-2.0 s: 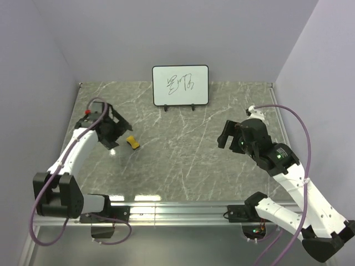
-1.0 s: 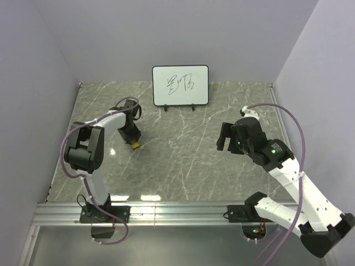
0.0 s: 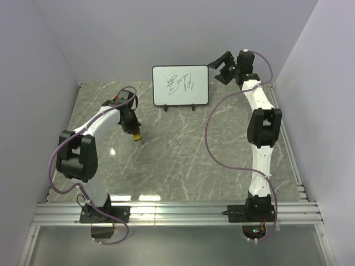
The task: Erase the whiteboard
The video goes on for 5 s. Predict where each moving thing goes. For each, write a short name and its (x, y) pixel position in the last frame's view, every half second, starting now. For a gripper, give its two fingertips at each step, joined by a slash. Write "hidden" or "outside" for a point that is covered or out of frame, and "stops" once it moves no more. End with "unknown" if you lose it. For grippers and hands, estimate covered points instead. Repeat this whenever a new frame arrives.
small whiteboard: (180, 85) (180, 85) (180, 85) (176, 87) (175, 90) (174, 91) (167, 95) (145, 129) (144, 132) stops
yellow eraser: (136, 135) (140, 130) (144, 132) (139, 142) (135, 150) (136, 149) (137, 149) (139, 146) (146, 140) (160, 135) (133, 129)
robot's left gripper: (137, 133)/(138, 133) (142, 129)/(143, 128) (145, 132)/(146, 131) (140, 140)/(141, 139) (136, 148)/(137, 147) (137, 146)/(138, 146) (138, 147)/(139, 147) (140, 143)/(141, 143) (151, 136)/(152, 136) (163, 133)/(164, 133) (130, 125)/(131, 124)
robot's right gripper: (209, 66)/(215, 76) (208, 70)/(212, 80) (205, 76)/(208, 83) (197, 91)/(199, 94) (184, 110)/(185, 111) (182, 113)/(183, 113) (180, 117)/(181, 117) (168, 149)/(169, 149) stops

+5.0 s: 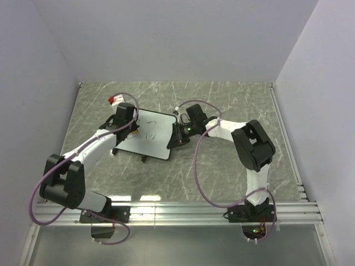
small whiteboard: (143, 132) (143, 131) (144, 131) (143, 129) (143, 127) (144, 124) (148, 119) stops
yellow eraser: (133, 129) (132, 127) (154, 132) (158, 130) (142, 126) (119, 136) (137, 133) (154, 132) (164, 130) (148, 122) (130, 113)
robot's left gripper: (131, 125)/(132, 124) (133, 125)/(134, 125) (156, 129)/(157, 128) (160, 127)/(161, 127) (138, 124)/(139, 123) (118, 135)/(118, 134) (136, 132)/(137, 132) (152, 131)/(153, 130) (165, 129)/(166, 129) (147, 121)/(148, 120) (130, 112)/(131, 111)
robot's right gripper: (168, 148)/(169, 148) (168, 147)/(169, 147) (168, 147)/(169, 147) (167, 145)/(168, 145) (165, 143)/(167, 144) (164, 140)/(165, 140) (167, 135)/(168, 136) stops

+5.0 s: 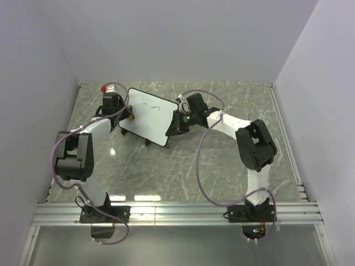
small whiteboard: (149, 117) (148, 119) (149, 118) (148, 118) (148, 118) (147, 116) (146, 113) (149, 111) (153, 109) stops
yellow eraser: (130, 112) (134, 110) (159, 109) (165, 113) (152, 110) (144, 102) (145, 100) (151, 102) (155, 101) (128, 108) (113, 144)
robot's left gripper: (130, 112)/(131, 111) (135, 108)/(136, 108) (161, 108)/(162, 108) (172, 118)/(173, 118) (160, 114)/(161, 114) (145, 102)/(146, 101) (143, 97)/(144, 97) (158, 103)/(159, 102) (158, 101)/(159, 101) (128, 97)/(129, 97) (100, 148)/(114, 140)
robot's right gripper: (166, 136)/(167, 136) (168, 148)/(168, 148) (169, 149)/(169, 149) (170, 149)/(170, 149) (169, 148)/(169, 148) (168, 148)/(168, 148) (165, 152)/(165, 152) (164, 152)/(164, 152) (165, 152)/(165, 152) (168, 136)/(178, 137) (178, 121)/(189, 123)

